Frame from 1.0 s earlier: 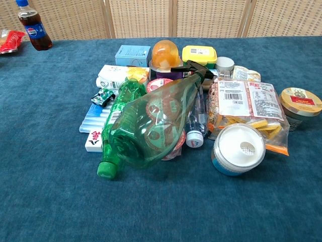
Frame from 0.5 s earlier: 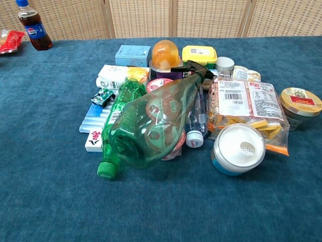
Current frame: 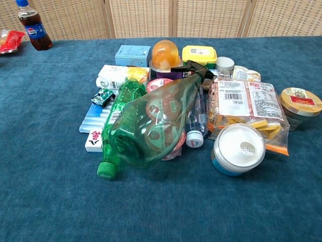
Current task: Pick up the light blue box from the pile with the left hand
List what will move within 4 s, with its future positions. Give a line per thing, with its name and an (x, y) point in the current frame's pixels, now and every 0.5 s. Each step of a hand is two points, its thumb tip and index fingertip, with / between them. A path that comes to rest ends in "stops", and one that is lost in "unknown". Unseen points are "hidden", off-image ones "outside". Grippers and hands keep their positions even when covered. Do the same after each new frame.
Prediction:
light blue box: (133, 57) (133, 57) (133, 57) (133, 57) (133, 57) (132, 57) (124, 43) (117, 26) hidden
left robot hand: outside (37, 67)/(54, 26) (87, 65)/(100, 31) (114, 62)/(122, 32) (130, 61)/(135, 36) (132, 64)/(136, 43) (125, 48)/(125, 27) (116, 29)/(115, 6) outside

